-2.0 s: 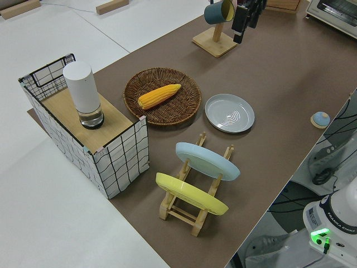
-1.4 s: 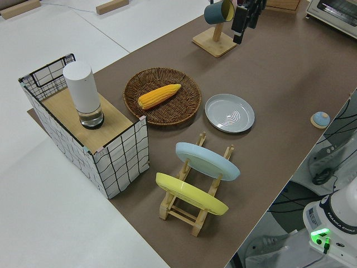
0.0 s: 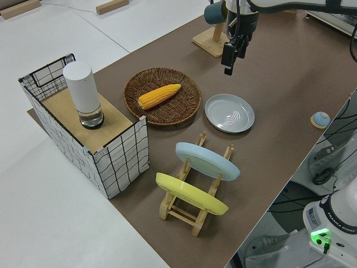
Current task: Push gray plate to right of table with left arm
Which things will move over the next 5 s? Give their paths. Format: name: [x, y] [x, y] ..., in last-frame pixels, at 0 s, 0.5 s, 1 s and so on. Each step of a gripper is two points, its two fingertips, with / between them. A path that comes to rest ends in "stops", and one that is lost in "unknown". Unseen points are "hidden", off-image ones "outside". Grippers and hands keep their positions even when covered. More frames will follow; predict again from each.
gray plate: [230, 113] [230, 113] [230, 113] [230, 113] [230, 113] [231, 113] [233, 114] [234, 114] [238, 110] [243, 106] [254, 96]
black robot gripper: [228, 74]/[241, 58] [225, 92]/[238, 75] [223, 109]/[235, 92] [222, 123]/[234, 106] [223, 135]/[235, 117] [224, 140]/[236, 122] [225, 136]/[237, 119] [226, 132]/[237, 117] [230, 128]/[241, 112] [235, 122]/[246, 108] [248, 112]/[259, 98]

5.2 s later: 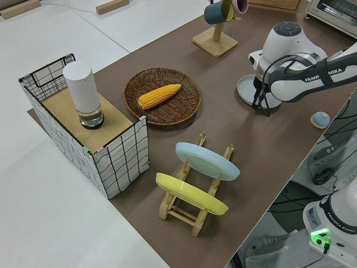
gray plate: [260, 91] [270, 85] [280, 79] [289, 74] [293, 71] [297, 67] [295, 63] stops
black robot gripper: [255, 107]/[266, 94] [265, 101]/[275, 88] [276, 96]/[285, 83] [285, 90]/[294, 78] [289, 86]/[298, 74] [293, 82]/[302, 70] [293, 78]/[302, 66] [287, 75]/[297, 63] [281, 73]/[291, 60] [273, 71]/[284, 57] [251, 67]/[262, 53]

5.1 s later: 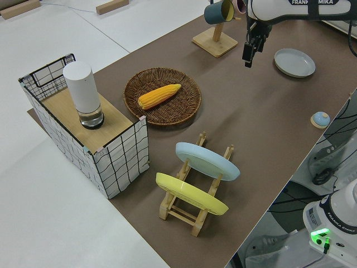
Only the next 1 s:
black robot gripper: [248, 67]/[259, 52] [241, 57]/[254, 42] [235, 47]/[249, 31]

